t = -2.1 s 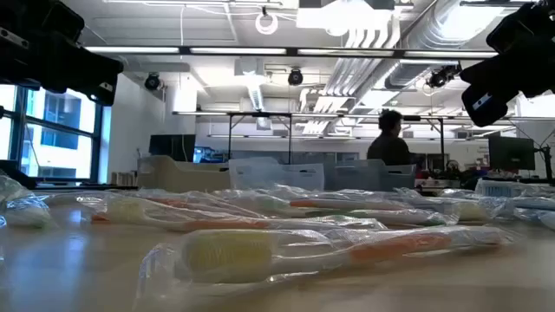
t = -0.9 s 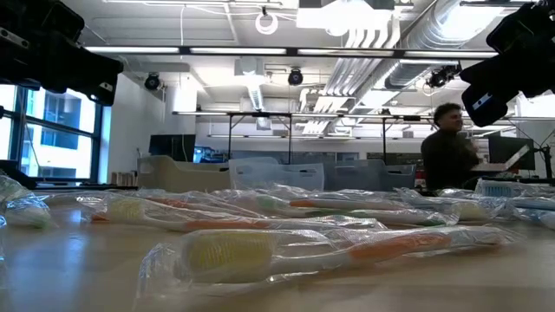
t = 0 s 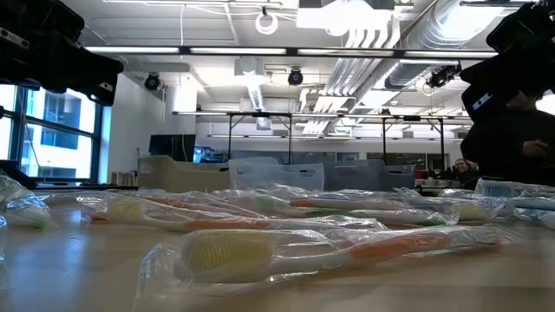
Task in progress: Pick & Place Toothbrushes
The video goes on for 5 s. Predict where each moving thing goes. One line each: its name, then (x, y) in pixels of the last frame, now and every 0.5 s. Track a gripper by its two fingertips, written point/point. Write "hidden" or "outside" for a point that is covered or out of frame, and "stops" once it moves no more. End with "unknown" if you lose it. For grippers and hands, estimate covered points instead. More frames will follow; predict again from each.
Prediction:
robot's right gripper: (463, 78)/(462, 78) (463, 78)/(462, 78) (463, 78)/(462, 78) (463, 78)/(462, 78) (463, 78)/(462, 78) (463, 78)/(462, 78) (463, 78)/(462, 78) (463, 78)/(462, 78) (481, 53)/(480, 53) stops

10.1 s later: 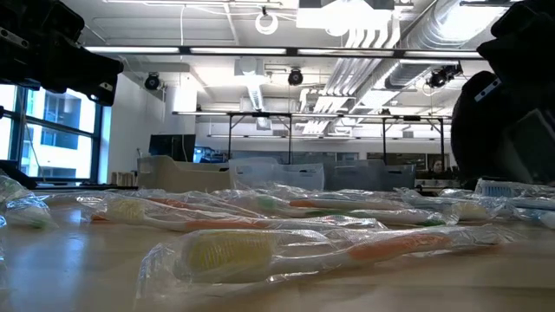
robot's left gripper: (120, 71)/(120, 71) (120, 71)/(120, 71) (120, 70)/(120, 70) (121, 73)/(121, 73) (136, 67)/(136, 67) (147, 81)/(147, 81) stops
robot's right gripper: (481, 51)/(481, 52) (481, 50)/(481, 51) (470, 54)/(469, 55) (461, 54)/(461, 54) (454, 31)/(454, 32) (437, 41)/(437, 41) (435, 48)/(434, 48) (436, 43)/(436, 43) (435, 36)/(435, 36) (418, 57)/(418, 57) (403, 55)/(403, 55)

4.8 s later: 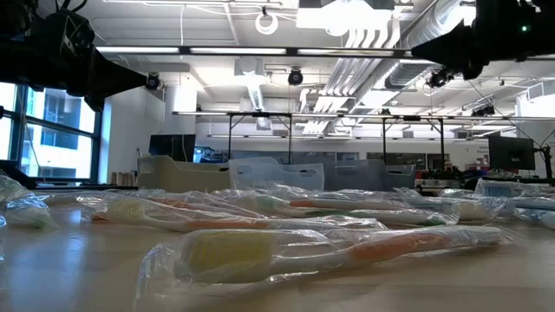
robot's right gripper: (409, 52)/(409, 53) (391, 70)/(391, 70) (366, 75)/(366, 75) (365, 125)/(365, 125) (362, 126)/(362, 126) (345, 102)/(345, 103) (332, 110)/(332, 111) (341, 157)/(341, 157) (342, 161)/(351, 164) (342, 161)/(352, 165) (347, 179)/(358, 182)

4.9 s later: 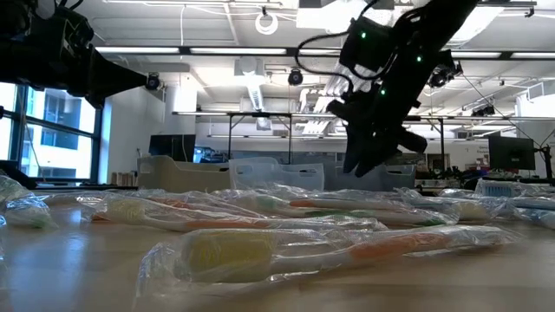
plastic-wrapped toothbrush: (356, 196) (356, 196) (356, 196) (356, 196) (356, 196) (356, 196) (355, 196) (351, 192) (344, 182) (340, 141) (345, 101)
robot's right gripper: (347, 173)/(357, 176) (348, 186)/(358, 189) (348, 187)/(359, 189) (354, 205)/(364, 206) (353, 206)/(364, 208) (354, 207)/(365, 208) (354, 207)/(365, 209) (357, 208)/(361, 208) (357, 200)/(359, 201) (350, 135)/(351, 136) (359, 106)/(359, 107)

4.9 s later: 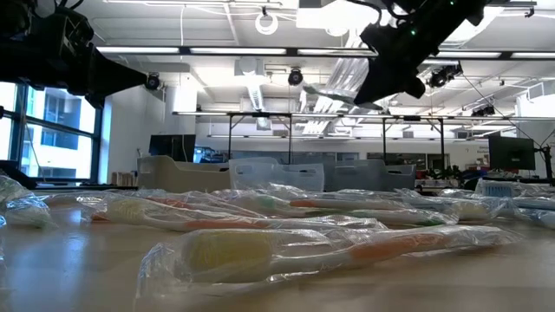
plastic-wrapped toothbrush: (343, 100) (352, 105) (349, 107) (356, 136) (364, 146) (372, 152) (378, 155) (384, 178) stops
robot's left gripper: (147, 82)/(147, 82) (149, 68)/(149, 68) (149, 66)/(149, 66) (149, 66)/(149, 66) (149, 66)/(149, 66) (149, 67)/(149, 67) (149, 67)/(149, 67) (149, 67)/(149, 67) (149, 67)/(149, 67) (149, 67)/(149, 67) (149, 74)/(149, 74)
robot's right gripper: (357, 105)/(358, 105) (366, 113)/(366, 113) (368, 114)/(368, 113) (380, 138)/(379, 138) (389, 148)/(388, 147) (400, 151)/(399, 150) (401, 152)/(399, 150) (399, 149)/(394, 142) (364, 132)/(363, 129) (335, 101)/(335, 103) (332, 90)/(332, 90)

